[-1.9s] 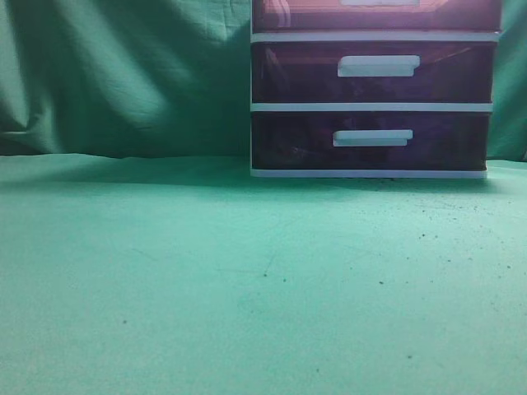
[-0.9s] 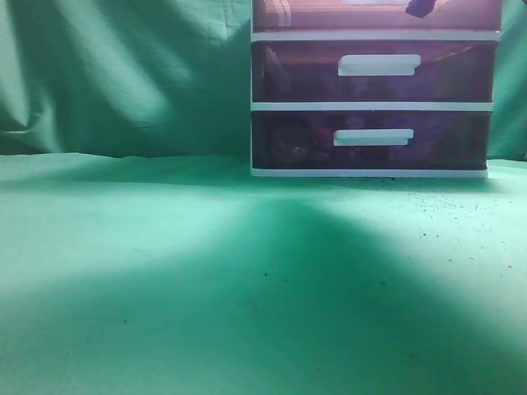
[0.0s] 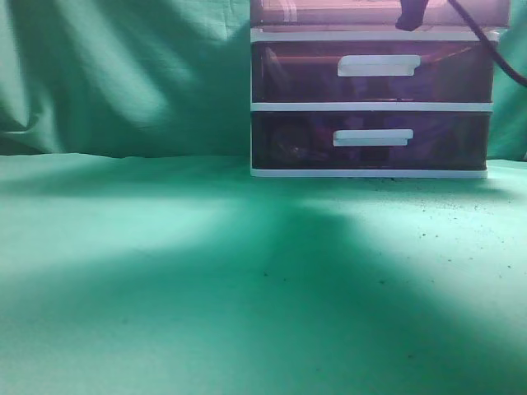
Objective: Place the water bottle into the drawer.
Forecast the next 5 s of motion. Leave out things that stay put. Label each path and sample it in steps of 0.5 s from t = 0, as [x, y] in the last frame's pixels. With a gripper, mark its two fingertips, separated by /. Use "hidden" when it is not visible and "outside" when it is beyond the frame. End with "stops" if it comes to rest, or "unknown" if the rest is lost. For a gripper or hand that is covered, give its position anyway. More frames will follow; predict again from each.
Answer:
clear plastic water bottle: hidden hidden hidden hidden hidden hidden hidden [288, 12] [298, 9] [358, 8] [403, 5]

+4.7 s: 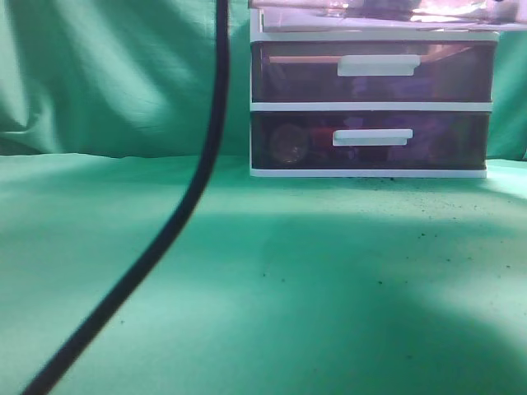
translucent purple drawer with white handle: [389, 12] [389, 12] [383, 14] [376, 15] stops
clear plastic water bottle: [403, 8] [390, 7] [353, 15] stops
black robot gripper: outside outside [409, 33]/[424, 35] [385, 37]/[401, 38] [351, 33]/[373, 34] outside outside outside outside outside outside

